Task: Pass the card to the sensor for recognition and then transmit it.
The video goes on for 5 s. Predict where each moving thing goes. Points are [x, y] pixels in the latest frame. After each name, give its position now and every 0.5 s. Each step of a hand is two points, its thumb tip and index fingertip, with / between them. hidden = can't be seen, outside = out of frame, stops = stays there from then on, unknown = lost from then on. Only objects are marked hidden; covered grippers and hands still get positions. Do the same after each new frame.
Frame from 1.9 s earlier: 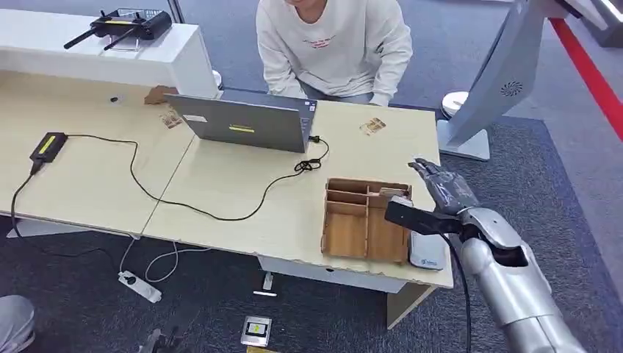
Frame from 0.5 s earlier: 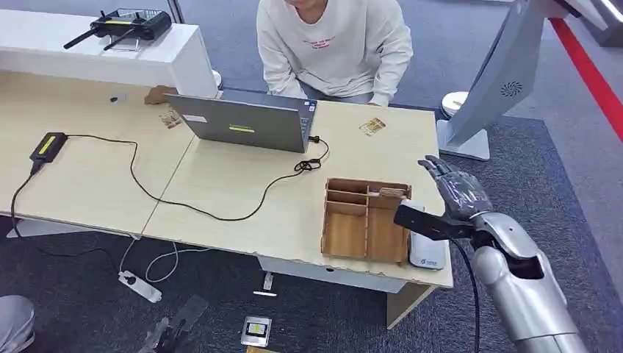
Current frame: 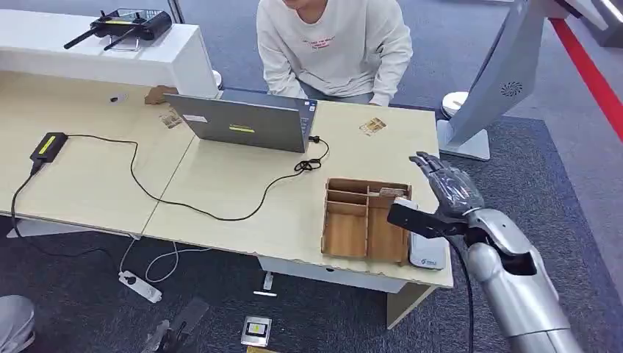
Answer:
right robot hand: [428, 192]/[409, 158] [423, 192]/[403, 157] [418, 188]/[398, 153] [414, 186]/[393, 151] [410, 186]/[390, 152] [408, 187]/[388, 152] [406, 190]/[386, 156] [405, 188]/[386, 154] [399, 188]/[378, 154] [393, 187]/[371, 153] [387, 186]/[364, 153]

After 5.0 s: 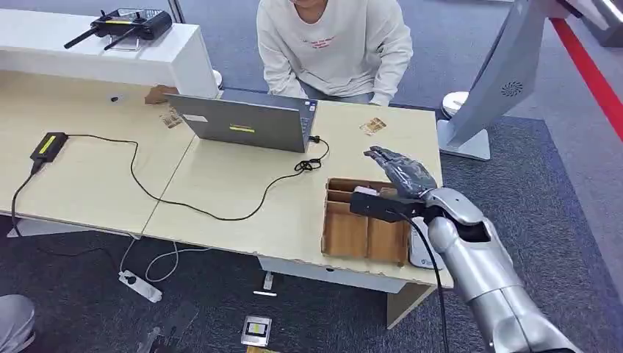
small card: [392, 194] [392, 194] [392, 194] [392, 194] [392, 194] [392, 194] [392, 194] [392, 194] [392, 194] [394, 189] [399, 171]
right robot hand: [387, 186]/[364, 153] [392, 190]/[371, 158] [396, 195]/[378, 164] [400, 198]/[384, 168] [401, 198]/[385, 167] [399, 196]/[382, 164] [398, 194]/[382, 160] [397, 193]/[382, 166] [393, 192]/[384, 182] [393, 184]/[388, 180] [400, 166]/[395, 163]
human hand: outside outside outside outside [349, 88]/[353, 95] [377, 105]/[382, 111] [385, 121]/[390, 126] stops

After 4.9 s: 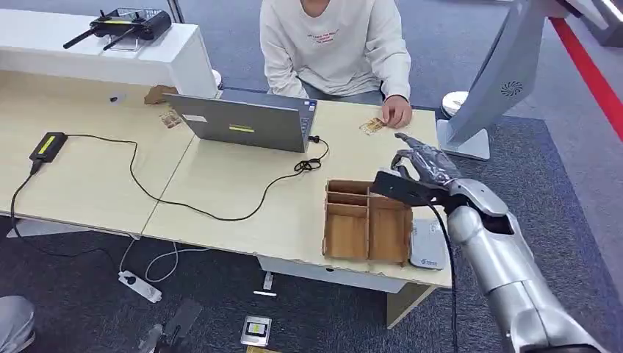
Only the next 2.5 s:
small card: [397, 176] [406, 148] [406, 116] hidden hidden hidden
right robot hand: [397, 172]/[392, 169] [410, 141]/[403, 140] [414, 107]/[405, 107] [412, 101]/[398, 86] [410, 94]/[392, 65] [408, 89]/[386, 49]
left robot hand: [163, 339]/[158, 326] [163, 338]/[158, 324] [162, 336]/[157, 323] [158, 340]/[153, 326] [155, 343]/[149, 330] [152, 345]/[146, 333]
human hand: [384, 121]/[388, 126] [385, 111]/[393, 124] [383, 118]/[395, 117] [379, 113]/[391, 115] [376, 109]/[388, 112] [374, 105]/[385, 110]

